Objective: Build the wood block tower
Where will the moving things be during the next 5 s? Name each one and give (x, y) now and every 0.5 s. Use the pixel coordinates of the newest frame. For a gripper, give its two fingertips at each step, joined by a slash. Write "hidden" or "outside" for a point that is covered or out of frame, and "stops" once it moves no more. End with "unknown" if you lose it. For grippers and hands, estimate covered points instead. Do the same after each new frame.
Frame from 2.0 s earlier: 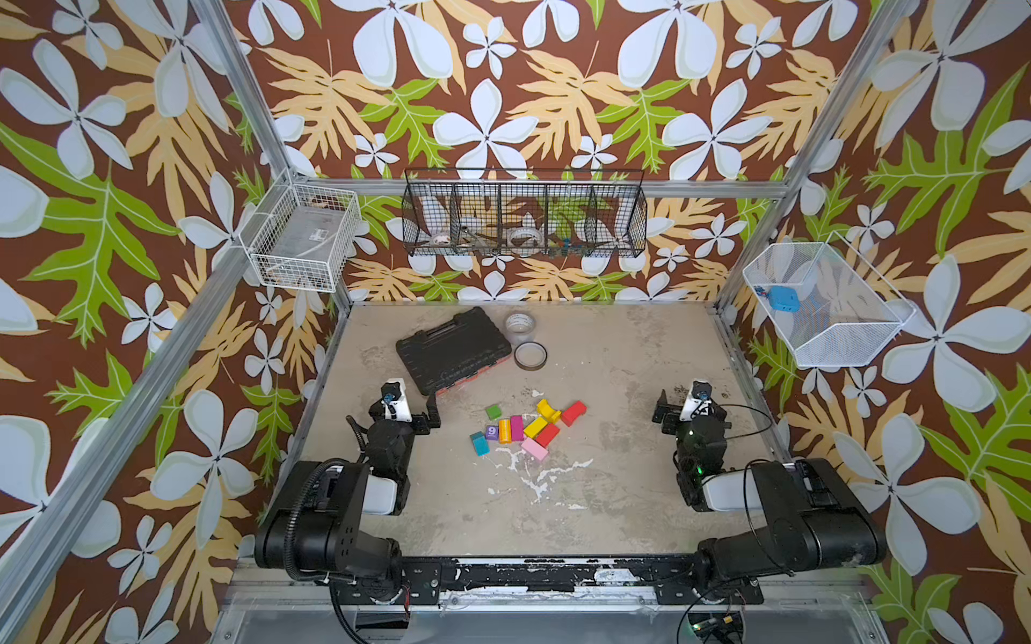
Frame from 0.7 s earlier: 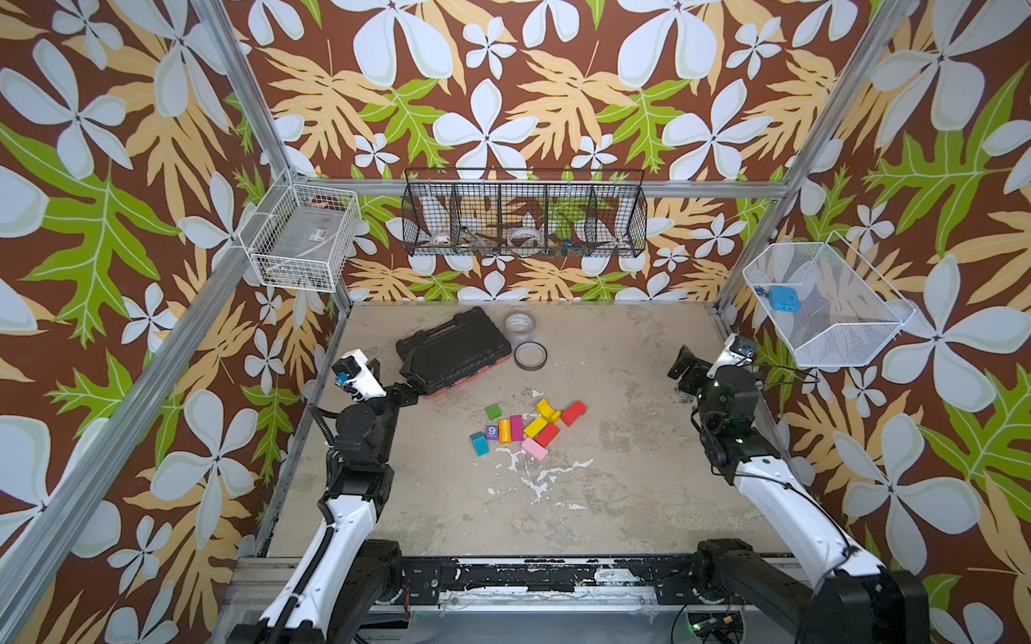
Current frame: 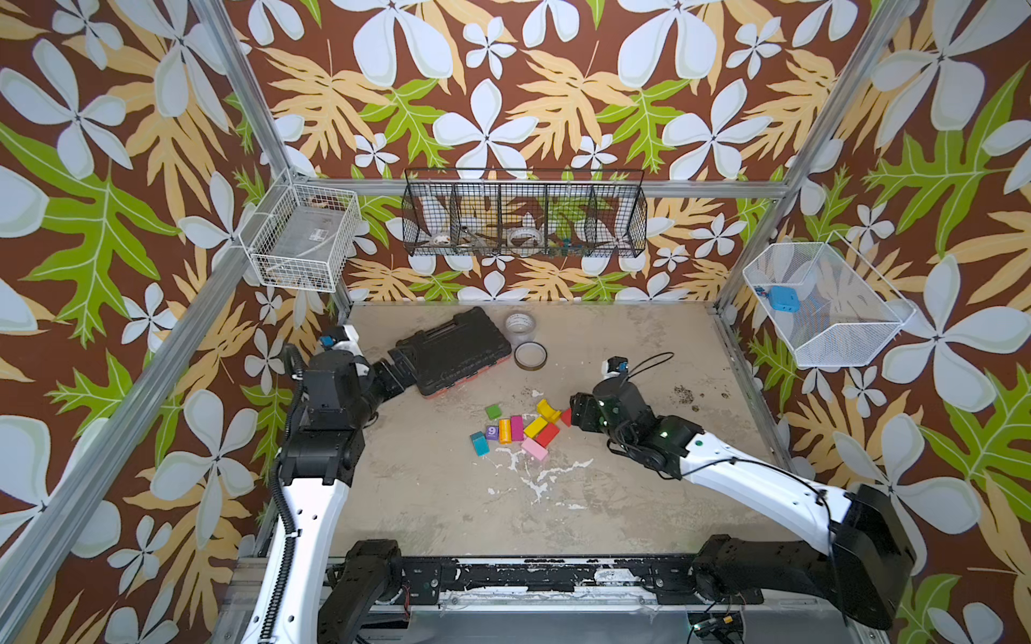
red rectangular block: (572, 412) hidden hidden hidden hidden hidden hidden (622, 415) stops
robot's left gripper: (377, 370)/(413, 350) (393, 405)/(432, 391) (400, 407)/(437, 394) (400, 407)/(438, 394) (401, 408)/(440, 396) (403, 409)/(441, 397) (403, 409)/(441, 397) (403, 409)/(441, 397) (403, 409)/(441, 397) (403, 409)/(441, 397) (412, 410)/(450, 400)
robot's right gripper: (571, 399)/(601, 404) (560, 404)/(587, 408) (565, 408)/(585, 412) (570, 414)/(588, 417) (579, 413)/(590, 413) (611, 411)/(626, 412) (590, 406)/(616, 407) (543, 427)/(567, 428) (544, 433)/(565, 433) (556, 435)/(570, 435) (555, 437)/(570, 436)

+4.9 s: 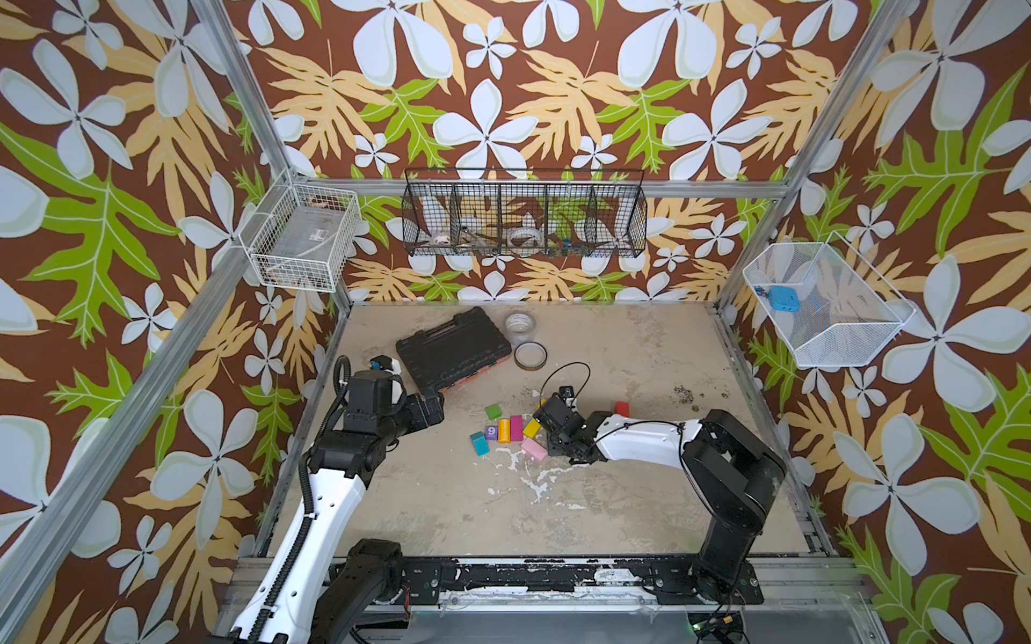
robot's left gripper: (404, 409)/(443, 397) (445, 420)/(483, 416) stops
robot's right gripper: (555, 437)/(573, 436) (573, 419)/(581, 419) (594, 374)/(601, 374) (589, 376)/(597, 376) (588, 375)/(608, 375) (592, 362)/(624, 363) (542, 417)/(576, 409) (521, 450)/(549, 440) (524, 456)/(550, 446) (523, 452)/(545, 445) (532, 452)/(546, 447)

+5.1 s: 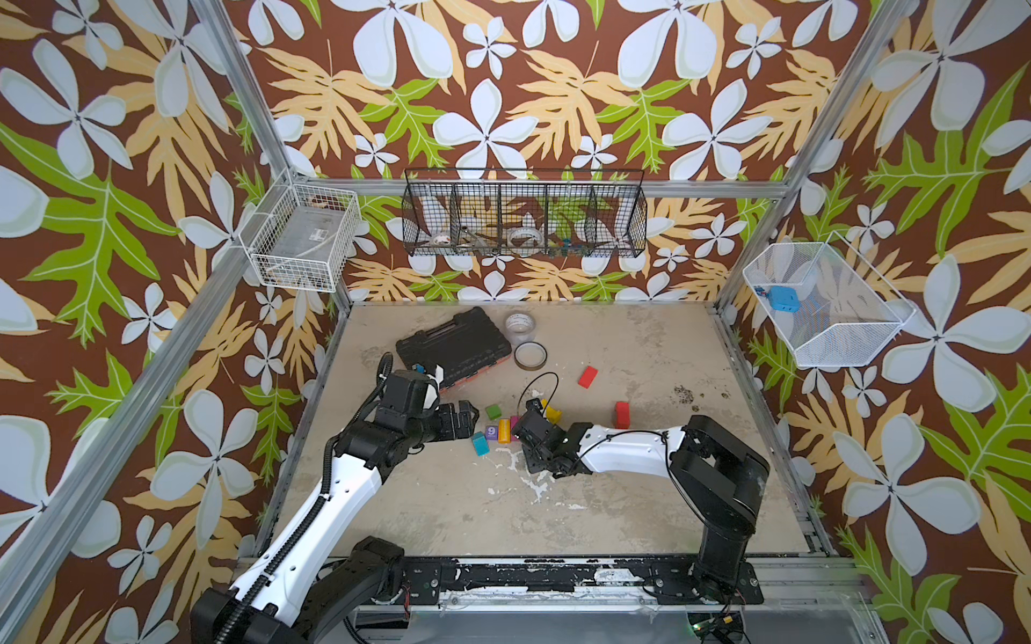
robot's right gripper: (533, 452)/(546, 448) (541, 447)/(551, 444) (573, 410)/(584, 410) (591, 371)/(600, 373) (570, 362)/(579, 364) (557, 360)/(566, 362) (567, 366)/(575, 369) (577, 372)/(586, 374) (579, 377)/(592, 381) (574, 365)/(595, 371) (576, 377)/(612, 385)

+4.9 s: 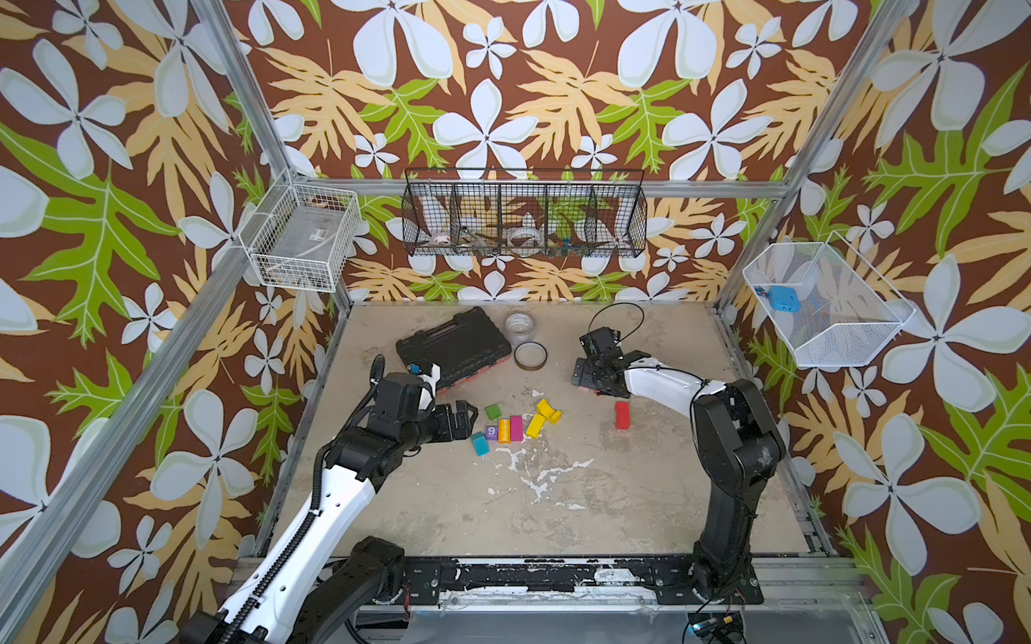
robot's right gripper: (580, 375)/(614, 384) (572, 376)/(606, 383) (577, 378)/(606, 383) (580, 380)/(604, 385) (582, 381)/(603, 384) (579, 387)/(599, 389) (572, 401)/(594, 402) (566, 388)/(599, 389) (606, 404)/(643, 409) (642, 438)/(681, 450) (614, 429)/(644, 434)

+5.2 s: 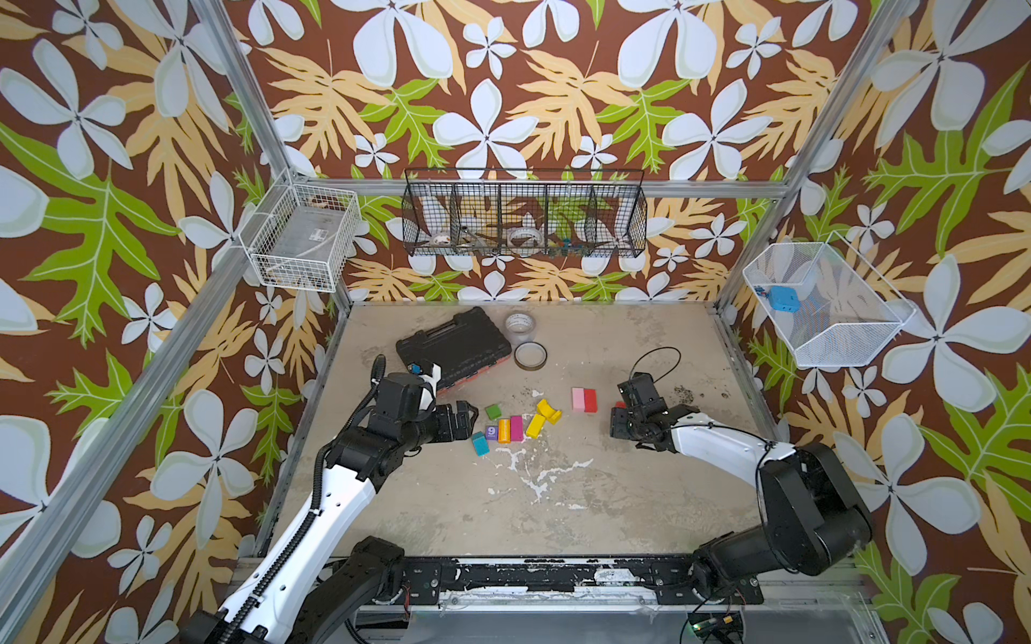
robot's right gripper: (613, 423)/(640, 426) (611, 418)/(628, 420) (611, 414)/(621, 415) (614, 412)/(625, 413) (611, 402)/(621, 404) (605, 394)/(615, 396) (581, 405)/(591, 406) (566, 399)/(576, 399) (590, 403)/(600, 405) (590, 395)/(600, 396) (586, 394)/(596, 395)

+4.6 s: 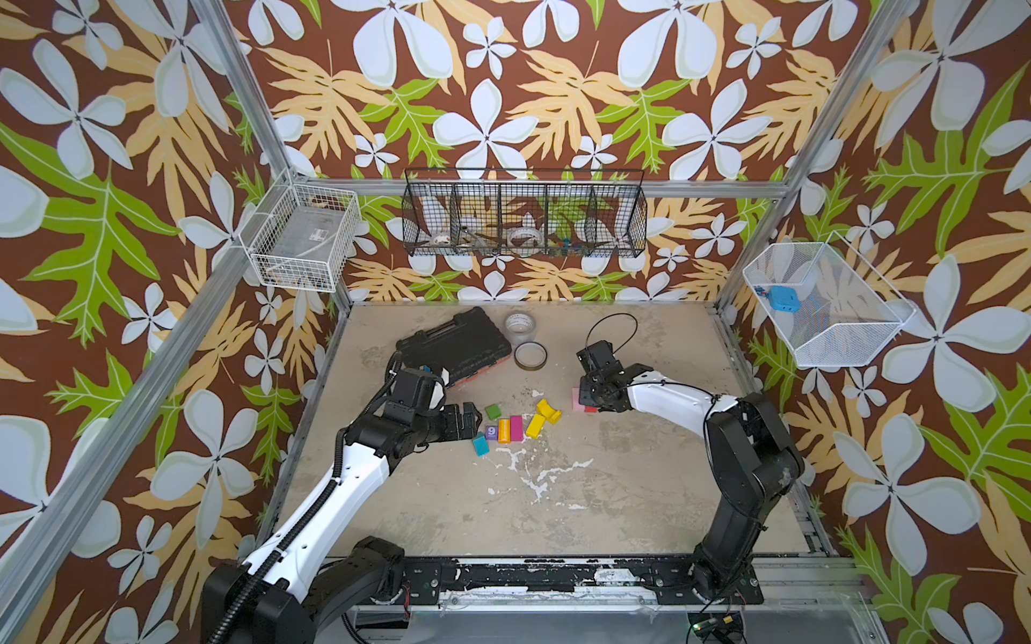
robot's right gripper: (589, 394)/(599, 395) (586, 394)/(596, 395) (586, 396)/(596, 397) (586, 396)/(596, 397) (583, 396)/(598, 397) (585, 395)/(596, 396) (584, 395)/(596, 396) (583, 394)/(599, 395) (571, 384)/(599, 383) (544, 413)/(567, 407) (547, 418)/(563, 413)

